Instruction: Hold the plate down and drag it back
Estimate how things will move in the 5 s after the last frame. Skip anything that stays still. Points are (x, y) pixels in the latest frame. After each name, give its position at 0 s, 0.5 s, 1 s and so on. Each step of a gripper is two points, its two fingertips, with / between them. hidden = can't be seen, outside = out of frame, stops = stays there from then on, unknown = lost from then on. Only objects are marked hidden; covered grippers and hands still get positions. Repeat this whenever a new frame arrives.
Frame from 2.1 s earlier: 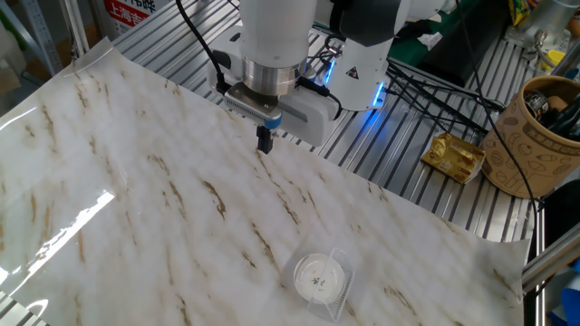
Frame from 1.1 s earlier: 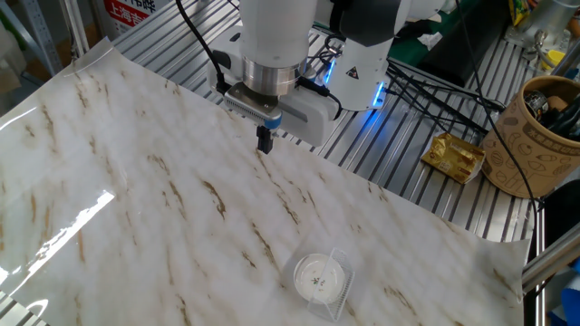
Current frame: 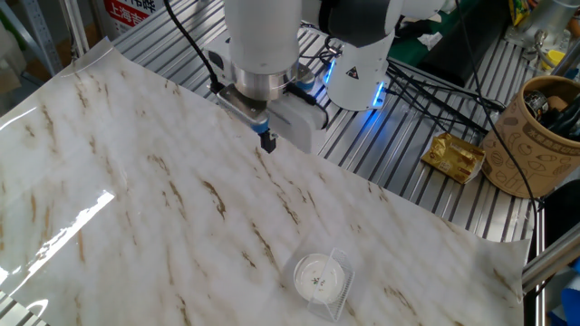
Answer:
gripper: (266, 149)/(266, 149) (266, 156)/(266, 156) (264, 159)/(264, 159) (262, 169)/(262, 169) (260, 180)/(260, 180) (259, 186)/(259, 186) (259, 185)/(259, 185) (260, 185)/(260, 185) (262, 188)/(262, 188) (265, 201)/(265, 201) (267, 215)/(267, 215)

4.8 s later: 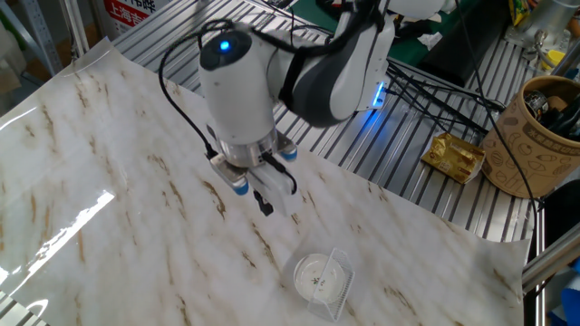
gripper: (266, 211)/(266, 211) (269, 222)/(269, 222) (269, 229)/(269, 229) (268, 229)/(268, 229) (269, 228)/(269, 228) (270, 229)/(270, 229) (285, 241)/(285, 241) (291, 247)/(291, 247) (299, 256)/(299, 256) stops

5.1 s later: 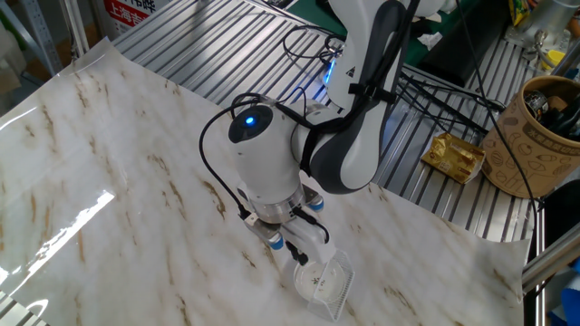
small white floral plate: (319, 278) (319, 278) (319, 278) (319, 278) (319, 278) (319, 278) (319, 278) (326, 284) (328, 287) (323, 285) (316, 281)
gripper: (301, 260)/(301, 260) (301, 260)/(301, 260) (301, 260)/(301, 260) (289, 255)/(318, 277) (295, 256)/(324, 278) (297, 257)/(327, 279) (297, 258)/(326, 280) (297, 258)/(326, 280) (297, 258)/(326, 280) (305, 268)/(305, 268) (297, 265)/(297, 265)

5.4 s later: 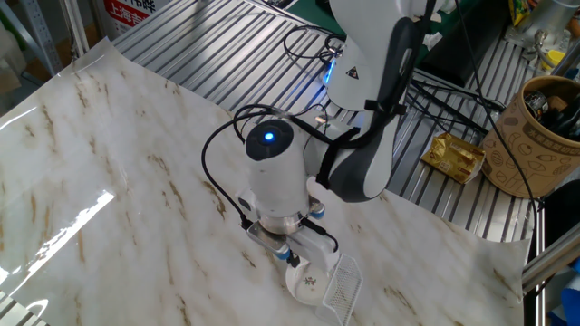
small white floral plate: (311, 279) (301, 274) (292, 270) (283, 266) (276, 262) (269, 259) stops
gripper: (293, 263)/(293, 263) (280, 259)/(280, 259) (273, 258)/(273, 258) (263, 253)/(263, 253) (259, 250)/(259, 250) (247, 248)/(247, 248) (247, 248)/(247, 248) (247, 248)/(247, 248) (240, 244)/(251, 251) (234, 230)/(268, 251) (245, 222)/(280, 244)

